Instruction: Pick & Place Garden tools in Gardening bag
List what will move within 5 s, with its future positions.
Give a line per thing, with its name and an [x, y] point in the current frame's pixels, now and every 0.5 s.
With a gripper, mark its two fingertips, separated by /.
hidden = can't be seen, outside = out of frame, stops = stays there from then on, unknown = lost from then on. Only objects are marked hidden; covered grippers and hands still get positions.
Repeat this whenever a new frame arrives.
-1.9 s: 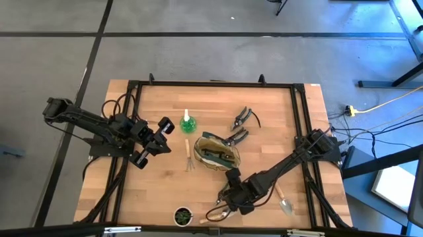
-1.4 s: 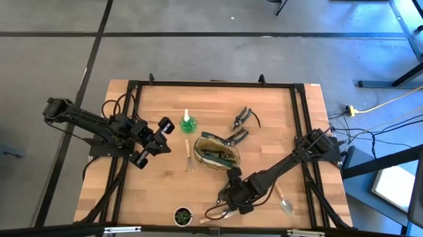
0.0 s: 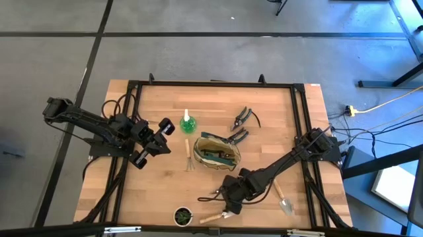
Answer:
pointed green garden snips: [225, 190] [227, 189] [229, 189] [229, 189] [223, 191] [214, 182] [198, 182] [187, 199] [183, 213] [180, 213] [188, 174]
robot's left gripper: [170, 152]/[170, 152] [170, 152]/[170, 152] [170, 152]/[170, 152] [171, 152]/[171, 153] [191, 142]/[191, 143] [197, 156]/[197, 156] [183, 154]/[183, 154] [174, 150]/[174, 150] [168, 185]/[168, 186] [171, 195]/[170, 196] [173, 168]/[173, 171]
robot's right gripper: [233, 197]/[236, 190] [233, 198]/[236, 190] [236, 196]/[237, 193] [241, 196]/[241, 195] [236, 197]/[236, 196] [226, 190]/[226, 189] [211, 187]/[211, 186] [188, 203]/[188, 202] [188, 214]/[188, 213] [186, 217]/[185, 216] [195, 177]/[195, 176]

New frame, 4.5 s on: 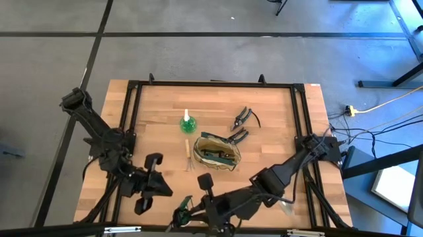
pointed green garden snips: [180, 213] [188, 174] [207, 151] [211, 147] [211, 148] [211, 150] [211, 150] [214, 154] [211, 151] stops
robot's left gripper: [171, 195]/[170, 196] [173, 168]/[173, 171] [172, 163]/[173, 166] [171, 165]/[172, 168] [171, 165]/[172, 168] [171, 165]/[172, 168] [170, 167]/[171, 170] [169, 169]/[169, 172] [172, 165]/[172, 168] [167, 171]/[167, 174] [167, 171]/[167, 174]
robot's right gripper: [186, 217]/[185, 216] [195, 177]/[195, 176] [221, 147]/[221, 146] [220, 160]/[221, 159] [220, 153]/[220, 152] [220, 155]/[221, 154] [221, 146]/[221, 145] [238, 160]/[238, 158] [222, 156]/[222, 155] [220, 159]/[220, 158] [218, 154]/[218, 153]

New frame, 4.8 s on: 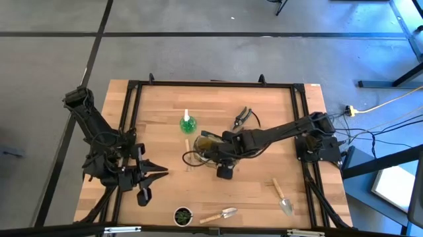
canvas gardening bag: [217, 150] [220, 150] [221, 149] [221, 149] [223, 149] [224, 147] stops
pointed green garden snips: [210, 151] [213, 148] [215, 147] [216, 149] [217, 149] [219, 146] [221, 143] [219, 144] hidden hidden hidden
robot's right gripper: [218, 158]/[219, 157] [225, 150]/[226, 149] [224, 151]/[225, 150] [228, 153]/[229, 152] [232, 154]/[232, 153] [227, 149]/[227, 148] [231, 148]/[231, 147] [229, 149]/[229, 148] [231, 149]/[231, 148] [230, 150]/[230, 148] [230, 153]/[232, 145]

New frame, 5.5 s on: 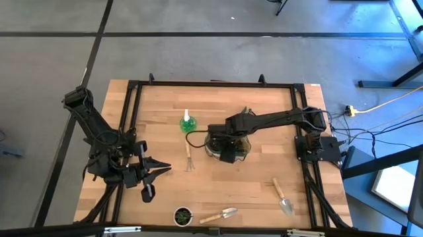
robot's left gripper: [170, 167]/[171, 168] [170, 167]/[171, 168] [170, 167]/[171, 169] [173, 162]/[174, 164] [189, 160]/[189, 162] [215, 151]/[215, 152] [225, 149]/[224, 152] [225, 146]/[223, 156] [223, 150]/[221, 157] [223, 152]/[221, 159] [219, 146]/[218, 154]
robot's right gripper: [226, 150]/[228, 142] [225, 143]/[227, 135] [229, 149]/[232, 139] [223, 175]/[223, 164] [234, 161]/[233, 151] [241, 146]/[239, 135] [250, 147]/[247, 138] [255, 145]/[253, 135] stops

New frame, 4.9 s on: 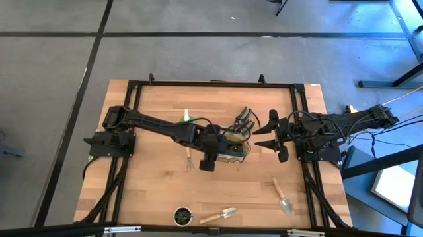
canvas gardening bag: [228, 144] [228, 145] [227, 146] [221, 153] [219, 155] stops
robot's left gripper: [220, 147]/[218, 154] [218, 151]/[217, 158] [216, 155]/[216, 155] [214, 165]/[213, 165] [212, 162]/[212, 165] [216, 156]/[215, 167] [201, 103]/[206, 113] [182, 95]/[190, 98] [180, 107]/[188, 111] [184, 110]/[192, 114] [184, 112]/[192, 115]
robot's right gripper: [254, 144]/[252, 134] [254, 144]/[252, 134] [253, 142]/[251, 133] [253, 142]/[251, 133] [252, 143]/[251, 133] [252, 143]/[251, 133] [251, 143]/[250, 134] [248, 139]/[248, 130] [246, 137]/[246, 129] stops

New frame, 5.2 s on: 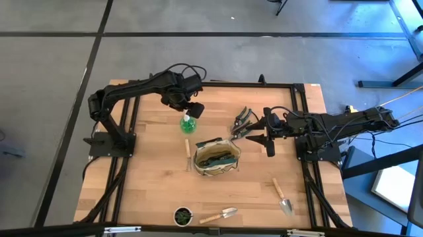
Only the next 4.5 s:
green spray bottle: [188, 123] [188, 123] [188, 123] [188, 123] [189, 124] [188, 124] [194, 125] [202, 127] [209, 131] [216, 144]
robot's left gripper: [184, 111]/[192, 115] [184, 114]/[192, 118] [184, 114]/[192, 118] [182, 115]/[190, 119] [185, 118]/[189, 121] [186, 122]/[187, 123] [184, 118]/[185, 119] [186, 119]/[187, 120] [197, 131]/[198, 133] [205, 149]/[206, 151]

